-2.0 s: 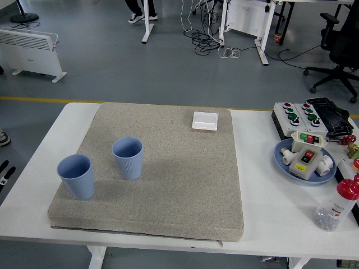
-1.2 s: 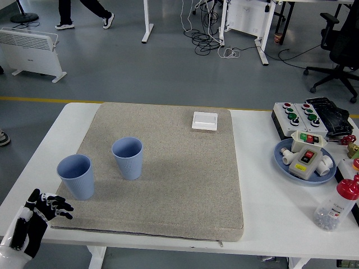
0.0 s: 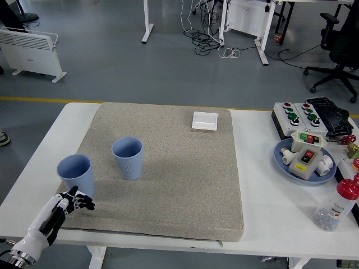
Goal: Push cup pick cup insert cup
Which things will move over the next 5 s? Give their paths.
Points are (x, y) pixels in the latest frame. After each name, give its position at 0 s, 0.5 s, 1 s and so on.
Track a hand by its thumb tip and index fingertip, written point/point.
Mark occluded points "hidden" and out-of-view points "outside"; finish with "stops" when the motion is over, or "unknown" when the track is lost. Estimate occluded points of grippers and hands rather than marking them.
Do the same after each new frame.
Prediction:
blue ribbed cup: (77, 177) (77, 177) (77, 177) (79, 172) (82, 165) (82, 163) (85, 157) (86, 152) (87, 150) (90, 147) (91, 143)
black and white robot hand: (76, 187)/(91, 200) (76, 185)/(90, 198) (77, 184)/(88, 197) (79, 180)/(90, 193) (83, 170)/(93, 183) (80, 168)/(90, 180) (85, 160)/(94, 173) (85, 154)/(94, 167) (88, 152)/(97, 165) (91, 149)/(99, 161) (95, 144)/(105, 157)

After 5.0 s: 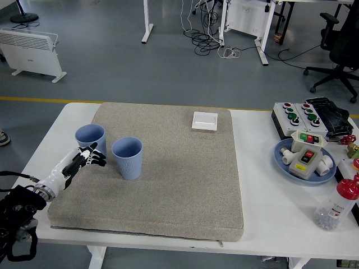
blue ribbed cup: (128, 157) (128, 157) (128, 157) (128, 157) (128, 157) (128, 157) (128, 157) (127, 157) (125, 152) (117, 135) (96, 111)
black and white robot hand: (95, 144)/(105, 157) (90, 137)/(98, 150) (86, 136)/(94, 149) (86, 128)/(95, 141) (96, 99)/(103, 110) (155, 163)/(158, 126) (144, 172)/(153, 134) (134, 169)/(145, 139) (129, 162)/(141, 137) (122, 145)/(132, 119) (103, 120)/(110, 94)

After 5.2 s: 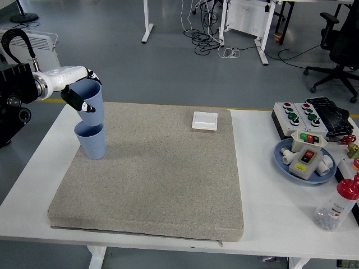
blue ribbed cup: (88, 101) (86, 111) (85, 113) (87, 123) (89, 134) stops
black and white robot hand: (95, 110)/(101, 83) (92, 118)/(99, 93) (92, 120)/(97, 95) (94, 117)/(93, 88) (103, 103)/(95, 67) (83, 47)/(87, 40) outside (0, 160)/(18, 149) (0, 164)/(19, 148) (0, 168)/(18, 146) (0, 166)/(11, 146)

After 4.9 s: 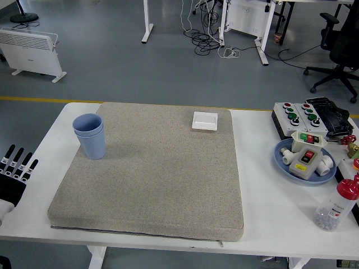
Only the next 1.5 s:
black and white robot hand: (0, 166)/(13, 146) (0, 165)/(5, 145) (0, 164)/(2, 145) outside

